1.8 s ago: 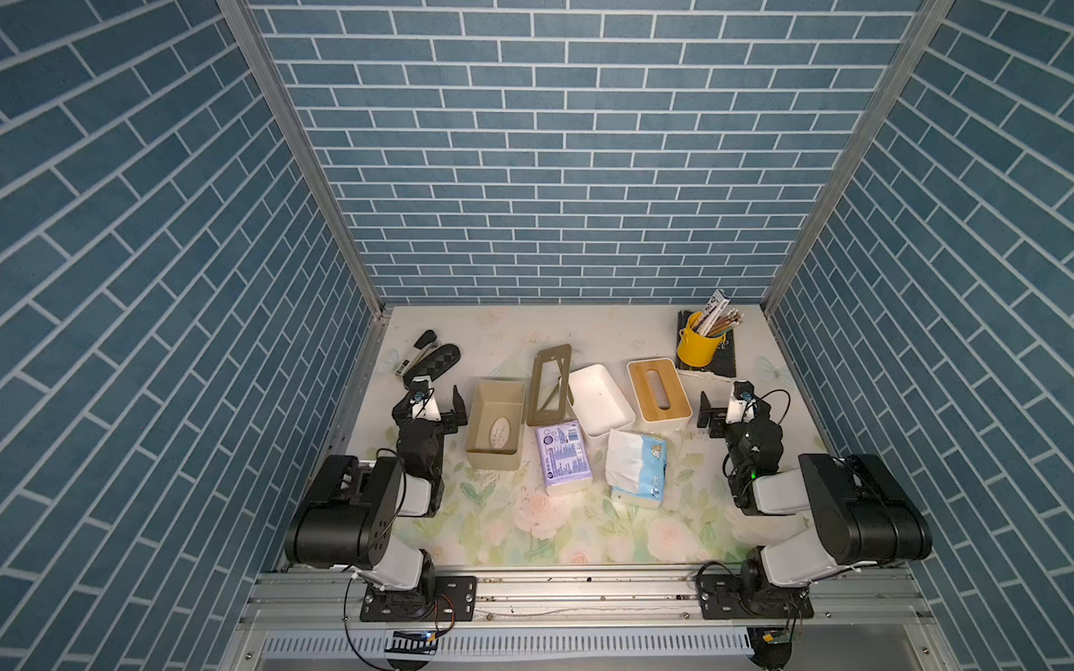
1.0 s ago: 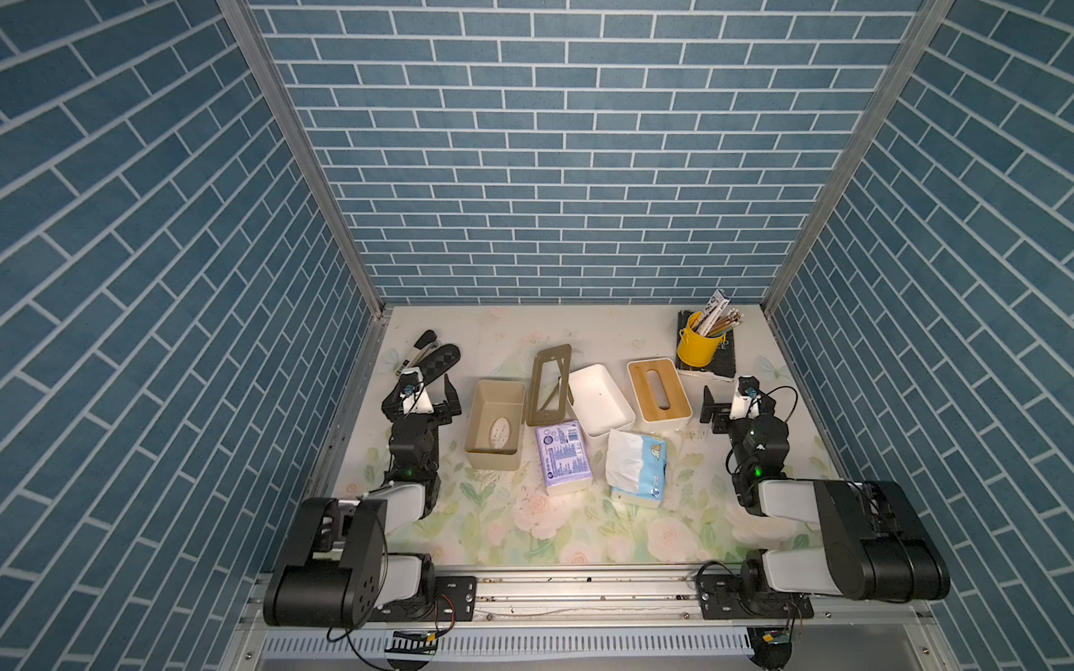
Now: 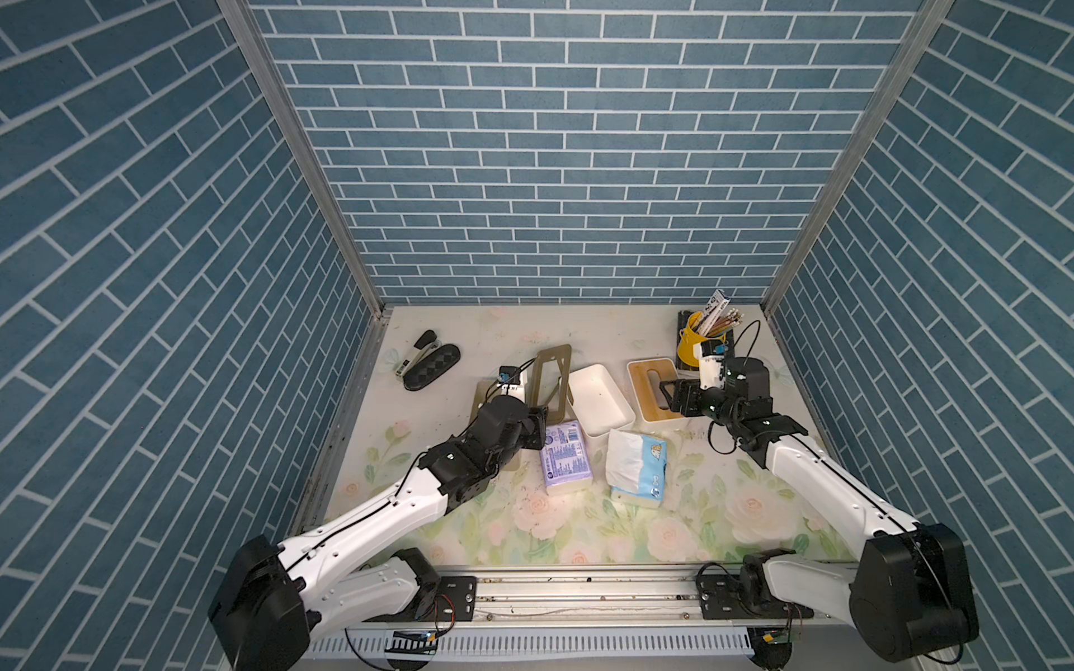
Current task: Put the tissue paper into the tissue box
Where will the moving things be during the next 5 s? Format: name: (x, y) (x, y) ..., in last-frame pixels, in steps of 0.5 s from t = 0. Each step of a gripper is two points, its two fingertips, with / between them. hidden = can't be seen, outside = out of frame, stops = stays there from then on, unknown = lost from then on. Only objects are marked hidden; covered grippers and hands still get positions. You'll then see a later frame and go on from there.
purple tissue pack: (564, 456) (564, 456) (564, 456) (566, 455) (568, 454) (570, 454) (581, 426) (533, 389) (507, 396) (499, 407) (496, 416)
robot's left gripper: (528, 407)/(547, 408) (544, 437)/(570, 437) (541, 452)/(563, 450) (542, 461)/(561, 459) (549, 459)/(554, 458) (552, 459)/(553, 459) (565, 432)/(566, 432) (520, 390)/(522, 389) (487, 393)/(488, 393) (483, 404)/(484, 404) (479, 410)/(480, 410)
robot's right gripper: (660, 384)/(684, 384) (658, 388)/(681, 388) (657, 391)/(680, 391) (655, 396)/(677, 395) (652, 397)/(674, 396) (652, 398)/(673, 397) (651, 399)/(673, 398) (650, 401)/(671, 399) (637, 393)/(658, 391) (617, 400)/(637, 395) (611, 403)/(632, 398)

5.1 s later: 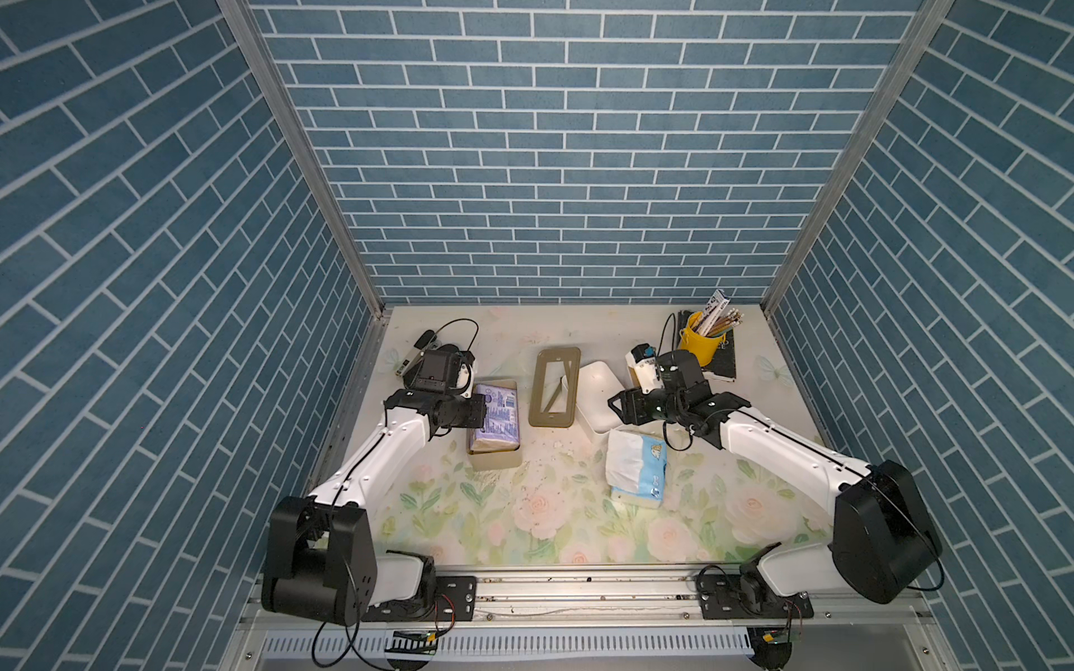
purple tissue pack: (495, 418) (497, 419) (497, 419) (496, 421) (496, 422) (496, 423) (501, 422) (514, 419) stops
brown tissue box base: (495, 423) (495, 423) (495, 423) (496, 423) (496, 424) (497, 424) (503, 424) (515, 422) stops
robot's left gripper: (475, 411)/(486, 411) (442, 390)/(484, 388) (442, 405)/(483, 399) (427, 420)/(443, 413) (445, 426)/(460, 420) (456, 428)/(469, 424) (458, 430)/(474, 424) (475, 423)/(494, 418) (472, 422)/(492, 417) (465, 415)/(486, 411) (444, 388)/(468, 383)
robot's right gripper: (608, 403)/(629, 397) (588, 399)/(610, 392) (565, 404)/(579, 398) (509, 402)/(516, 397) (481, 405)/(489, 401) (478, 417)/(485, 412) (487, 417)/(501, 407) (574, 374)/(597, 366) (568, 383)/(587, 377) (570, 380)/(571, 379) (570, 370)/(572, 370)

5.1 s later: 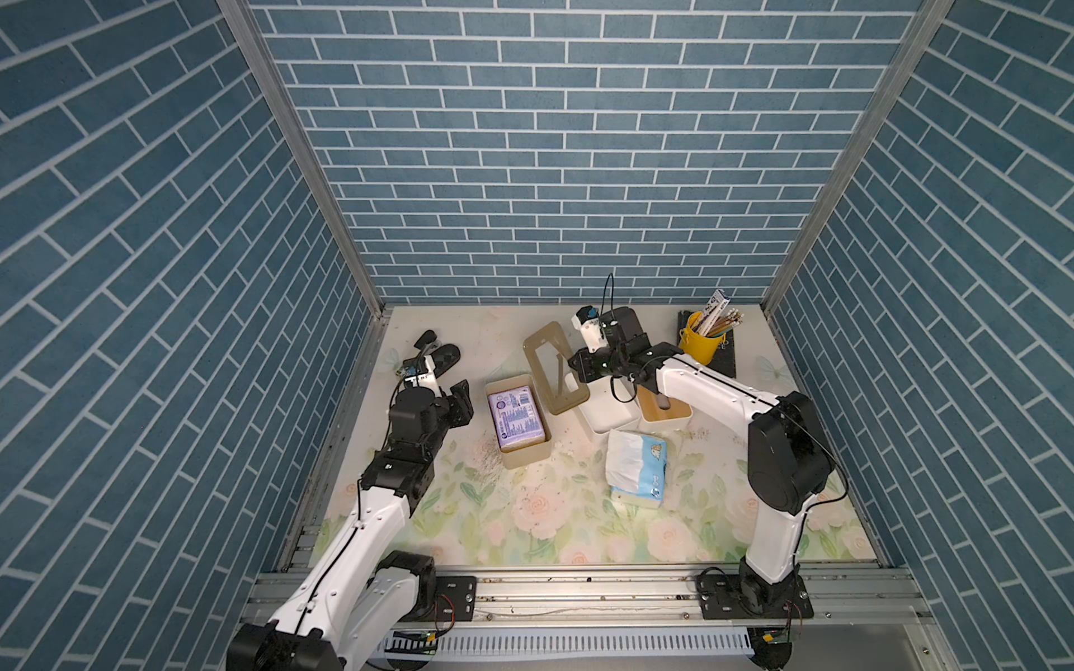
brown slotted lid: (555, 367) (545, 347) (532, 377) (521, 395) (517, 396) (516, 402) stops
robot's left gripper: (442, 389)/(467, 383) (439, 392)/(464, 385) (439, 391)/(464, 385) (447, 389)/(463, 385) (455, 393)/(473, 389) (456, 392)/(474, 388) (457, 393)/(475, 390) (460, 395)/(478, 391) (463, 398)/(482, 395) (472, 400)/(492, 397) (463, 392)/(497, 387)
robot's right gripper: (569, 361)/(571, 361) (564, 343)/(565, 343) (552, 375)/(553, 375) (541, 393)/(542, 394) (532, 391)/(534, 392) (531, 391)/(532, 391) (535, 397)/(537, 398) stops

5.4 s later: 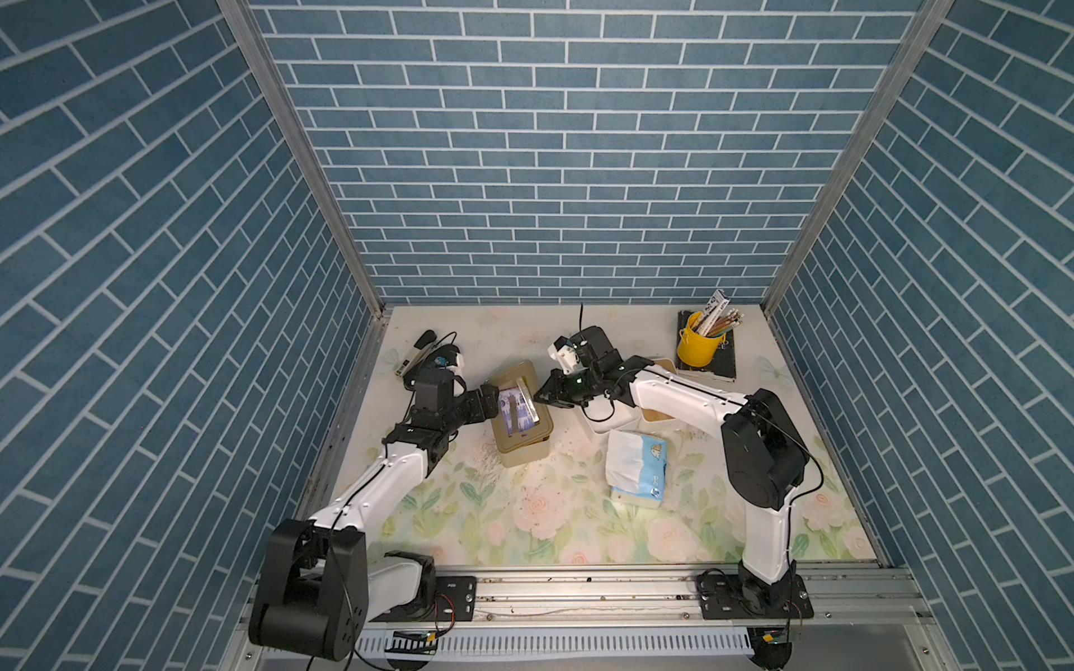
robot's right gripper: (534, 399)/(536, 400) (534, 400)/(536, 401) (535, 401)/(536, 401) (535, 401)/(536, 402) (527, 405)/(540, 407) (543, 391)/(562, 389) (540, 353)/(553, 350) (533, 379)/(543, 375) (534, 387)/(539, 385) (536, 400)/(539, 398) (532, 402)/(542, 397)

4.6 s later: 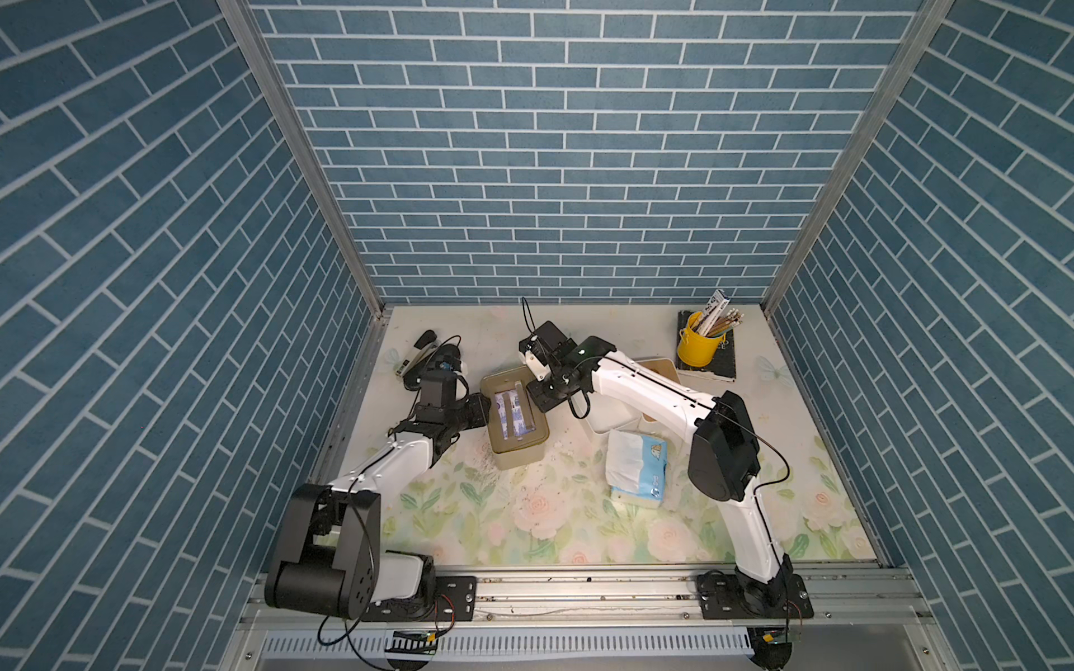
robot's left gripper: (478, 405)/(490, 403) (477, 405)/(491, 402) (476, 405)/(490, 402) (476, 409)/(489, 406) (477, 409)/(493, 406) (462, 382)/(490, 376) (459, 390)/(473, 387) (468, 404)/(477, 401) (473, 402)/(481, 400) (478, 402)/(486, 400) (500, 405)/(508, 404)
robot's right gripper: (536, 400)/(539, 398) (532, 402)/(541, 397) (524, 405)/(536, 399) (515, 410)/(530, 403) (516, 412)/(528, 407) (519, 411)/(529, 407) (519, 411)/(528, 407) (520, 412)/(529, 408) (524, 411)/(533, 407) (527, 410)/(536, 406) (548, 400)/(557, 394)

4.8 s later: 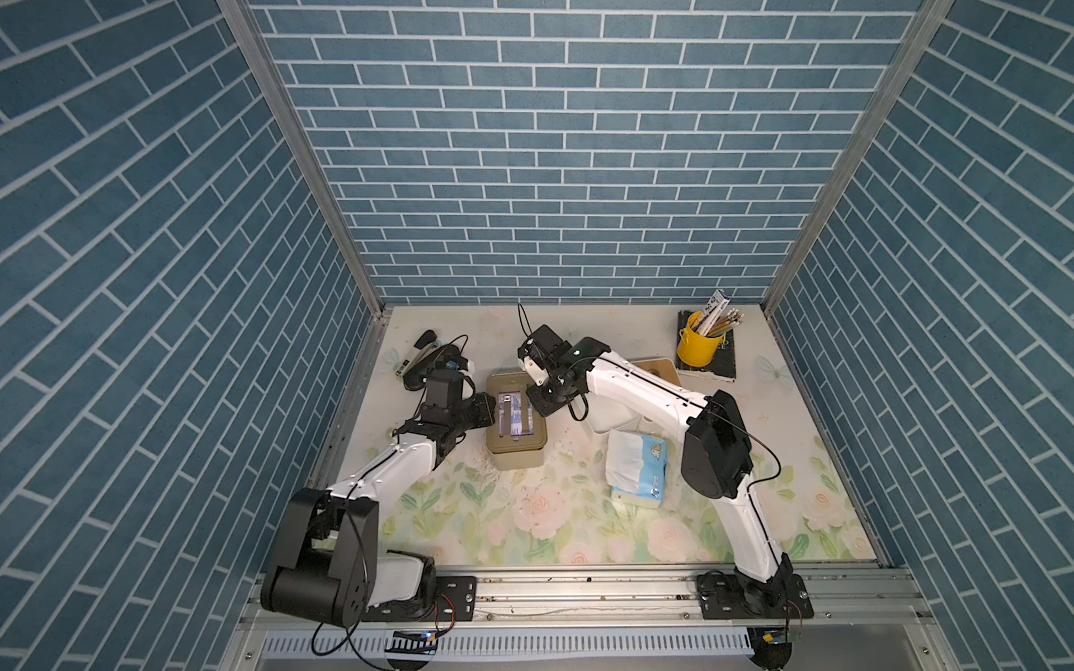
robot's left gripper: (488, 403)/(496, 402) (502, 406)/(513, 404) (500, 415)/(520, 412) (504, 418)/(524, 415) (506, 419)/(526, 417) (496, 404)/(516, 402) (469, 374)/(487, 369) (482, 387)/(499, 383) (491, 387)/(506, 384) stops

